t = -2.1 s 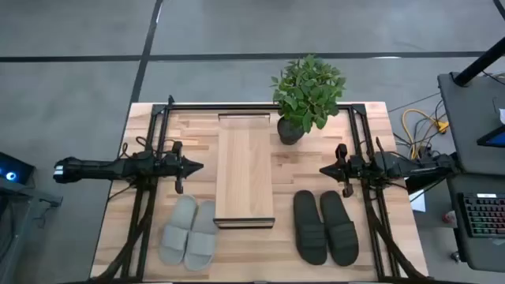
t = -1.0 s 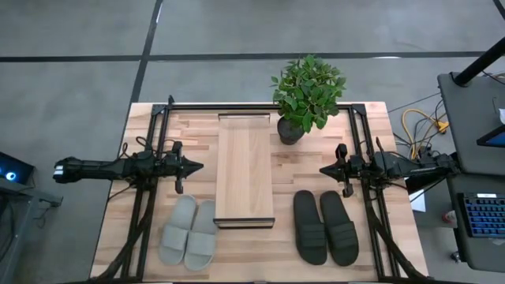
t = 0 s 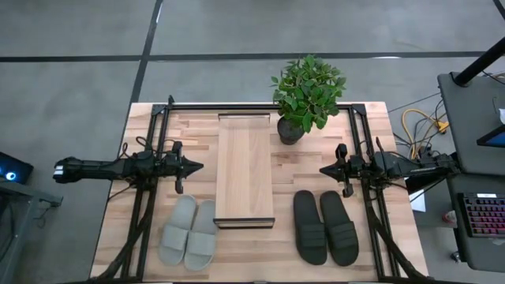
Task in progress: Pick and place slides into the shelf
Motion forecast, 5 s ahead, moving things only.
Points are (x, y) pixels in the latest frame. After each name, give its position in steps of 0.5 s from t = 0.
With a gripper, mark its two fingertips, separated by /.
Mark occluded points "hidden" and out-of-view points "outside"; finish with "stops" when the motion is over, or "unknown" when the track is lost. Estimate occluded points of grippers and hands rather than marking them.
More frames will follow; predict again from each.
robot's left gripper: (203, 167)/(203, 167) (203, 167)/(203, 167) (203, 167)/(203, 167) (203, 167)/(203, 167) (203, 167)/(203, 167) (203, 167)/(203, 167) (203, 166)/(203, 166) (202, 161)/(202, 161) (202, 156)/(202, 158) (198, 148)/(200, 157) (199, 148)/(200, 157)
robot's right gripper: (319, 170)/(319, 170) (319, 170)/(319, 170) (319, 170)/(319, 170) (319, 170)/(319, 170) (319, 170)/(319, 170) (319, 170)/(319, 170) (319, 169)/(319, 169) (320, 166)/(320, 166) (329, 160)/(329, 156) (328, 164)/(326, 154) (327, 164)/(326, 154)

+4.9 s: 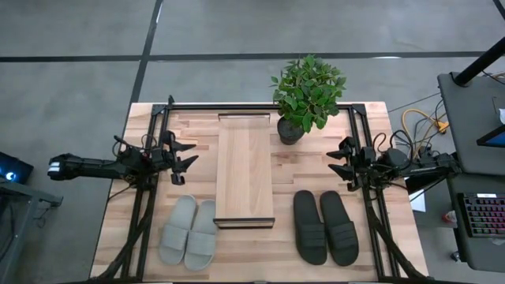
robot's left gripper: (199, 148)/(200, 157) (199, 148)/(200, 157) (199, 148)/(200, 157) (198, 148)/(200, 157) (198, 148)/(200, 157) (191, 142)/(193, 151) (194, 143)/(195, 152) (195, 143)/(197, 152) (211, 145)/(212, 154) (217, 146)/(219, 155) (217, 146)/(219, 155)
robot's right gripper: (327, 164)/(326, 154) (327, 164)/(326, 154) (327, 164)/(326, 154) (328, 163)/(326, 154) (338, 155)/(335, 146) (318, 161)/(317, 151) (303, 167)/(304, 157) (305, 172)/(305, 164) (306, 173)/(305, 164) (311, 185)/(309, 177) (317, 201)/(314, 193)

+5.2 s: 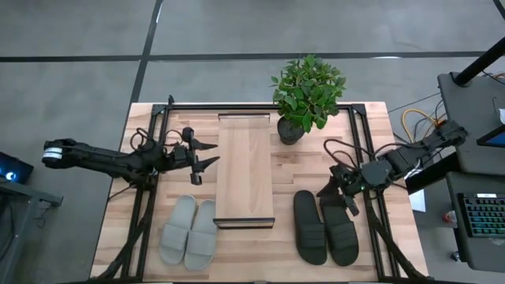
robot's right gripper: (319, 205)/(317, 197) (315, 209)/(315, 201) (314, 223)/(316, 212) (315, 242)/(318, 230) (314, 249)/(318, 238) (313, 250)/(315, 240) (311, 253)/(314, 243) (312, 245)/(315, 237) (313, 243)/(315, 236) stops

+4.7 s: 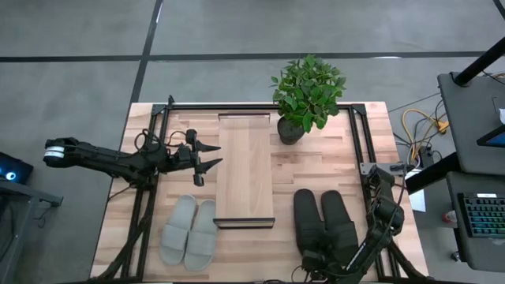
black slide sandal: (310, 226) (307, 227) (306, 230) (304, 235) (304, 240) (306, 239) (308, 236) (310, 234) (310, 228) (305, 214) (300, 196)
robot's left gripper: (221, 148)/(222, 157) (221, 148)/(222, 157) (221, 148)/(222, 157) (221, 148)/(222, 158) (221, 148)/(222, 158) (221, 148)/(222, 158) (220, 149)/(222, 158) (221, 149)/(222, 158) (220, 155)/(219, 165) (219, 158)/(218, 168) (221, 163)/(220, 174)
robot's right gripper: (313, 240)/(314, 238) (311, 242)/(311, 242) (310, 243)/(310, 243) (310, 241)/(310, 241) (312, 239)/(312, 239) (314, 237)/(314, 237) (318, 235)/(318, 234) (323, 230)/(323, 230) (325, 222)/(325, 222) (324, 208)/(324, 208) (322, 196)/(322, 195)

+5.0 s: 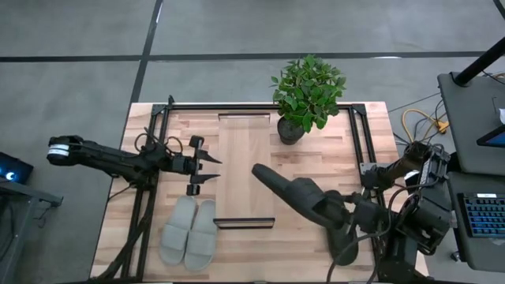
black slide sandal: (300, 196) (297, 200) (294, 204) (290, 207) (286, 208) (281, 207) (278, 206) (278, 205) (278, 204) (279, 202) (279, 190)
robot's left gripper: (221, 163)/(220, 174) (235, 164)/(232, 182) (245, 162)/(241, 183) (252, 170)/(245, 190) (254, 170)/(246, 191) (254, 170)/(246, 191) (253, 172)/(246, 189) (250, 180)/(248, 185) stops
robot's right gripper: (322, 196)/(322, 195) (320, 199)/(320, 199) (316, 205)/(316, 205) (311, 204)/(312, 204) (306, 207)/(306, 207) (303, 206)/(303, 206) (298, 205)/(298, 205) (297, 205)/(297, 205) (297, 205)/(297, 205) (296, 208)/(299, 202) (302, 199)/(305, 191)

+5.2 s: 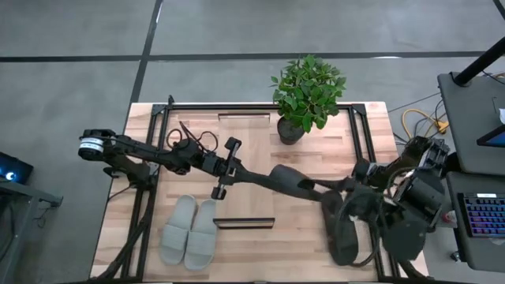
black slide sandal: (279, 182) (278, 167) (262, 154) (251, 142) (250, 139) (251, 142) (251, 146) (252, 155) (253, 167) stops
robot's left gripper: (252, 177)/(251, 180) (248, 166)/(248, 169) (231, 157)/(231, 159) (222, 151)/(223, 154) (221, 148)/(222, 151) (220, 147)/(221, 150) (221, 150)/(221, 152) (221, 167)/(221, 170) (224, 168)/(224, 170) stops
robot's right gripper: (310, 187)/(313, 181) (316, 187)/(318, 182) (320, 197)/(322, 193) (314, 199)/(316, 196) (280, 254)/(279, 250) (299, 207)/(298, 204) (313, 176)/(313, 173) (318, 166)/(318, 161) (310, 178)/(313, 164) (314, 165)/(315, 157) (306, 168)/(308, 165)

